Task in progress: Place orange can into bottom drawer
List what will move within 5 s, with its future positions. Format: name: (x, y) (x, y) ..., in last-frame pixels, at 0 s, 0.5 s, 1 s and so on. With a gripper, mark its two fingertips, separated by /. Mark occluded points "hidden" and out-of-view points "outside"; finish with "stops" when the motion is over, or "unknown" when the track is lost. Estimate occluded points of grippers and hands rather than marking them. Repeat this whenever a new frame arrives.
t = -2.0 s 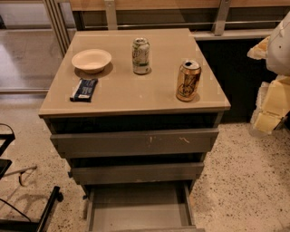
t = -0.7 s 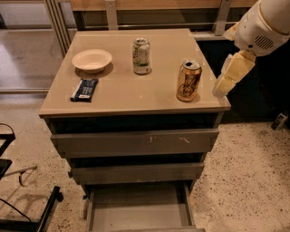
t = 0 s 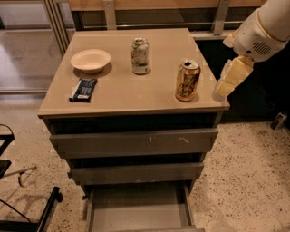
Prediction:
orange can: (188, 81) (188, 81) (188, 81) (188, 81) (188, 81) (188, 79) (188, 78) (194, 81) (200, 84) (205, 95) (202, 117)
robot gripper: (217, 98)/(224, 43) (205, 102)/(215, 55) (194, 100)/(207, 58) (187, 96)/(201, 56) (182, 92)/(195, 58) (182, 86)/(189, 67) (182, 84)/(187, 69) (188, 89)/(193, 71) (193, 93)/(198, 73) (199, 105)/(204, 81) (195, 128)/(199, 103)

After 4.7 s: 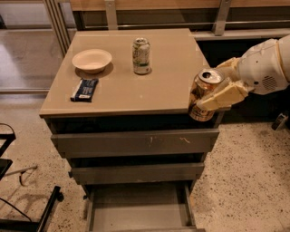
orange can: (205, 95) (200, 129) (195, 158) (191, 176) (186, 181) (175, 187) (165, 189) (159, 193) (155, 199) (152, 203) (153, 205)
robot gripper: (198, 105)/(203, 81) (194, 139)/(197, 114) (189, 168)/(191, 144) (185, 186)/(188, 163) (179, 191)/(182, 168) (168, 198)/(171, 174) (159, 200)/(161, 179) (153, 204)/(156, 183) (150, 208)/(152, 189) (147, 212)/(149, 194) (149, 214)/(150, 197)

